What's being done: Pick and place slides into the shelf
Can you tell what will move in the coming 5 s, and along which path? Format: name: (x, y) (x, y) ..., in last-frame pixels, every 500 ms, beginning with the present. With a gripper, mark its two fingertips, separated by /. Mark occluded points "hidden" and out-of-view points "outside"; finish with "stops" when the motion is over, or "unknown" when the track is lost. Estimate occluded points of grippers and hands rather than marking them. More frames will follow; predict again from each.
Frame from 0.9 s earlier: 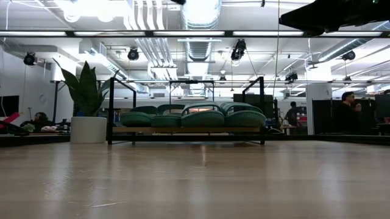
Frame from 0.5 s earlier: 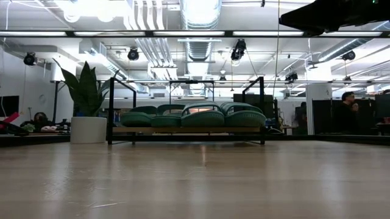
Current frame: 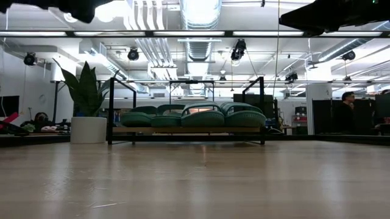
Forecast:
robot's left gripper: outside (97, 9)/(97, 9) (93, 43)/(93, 43) (93, 54)/(93, 54) (93, 56)/(93, 56) (94, 58)/(94, 58) (95, 58)/(95, 58) (94, 62)/(94, 62) (83, 58)/(83, 58) (81, 55)/(81, 55) (85, 52)/(85, 52)
robot's right gripper: (280, 19)/(279, 21) (280, 19)/(279, 21) (280, 20)/(279, 22) (281, 24)/(280, 26) (287, 19)/(285, 21) (274, 55)/(273, 56) (306, 43)/(304, 45) (315, 57)/(312, 58) (314, 53)/(311, 54) (315, 52)/(313, 53) (311, 46)/(310, 47)

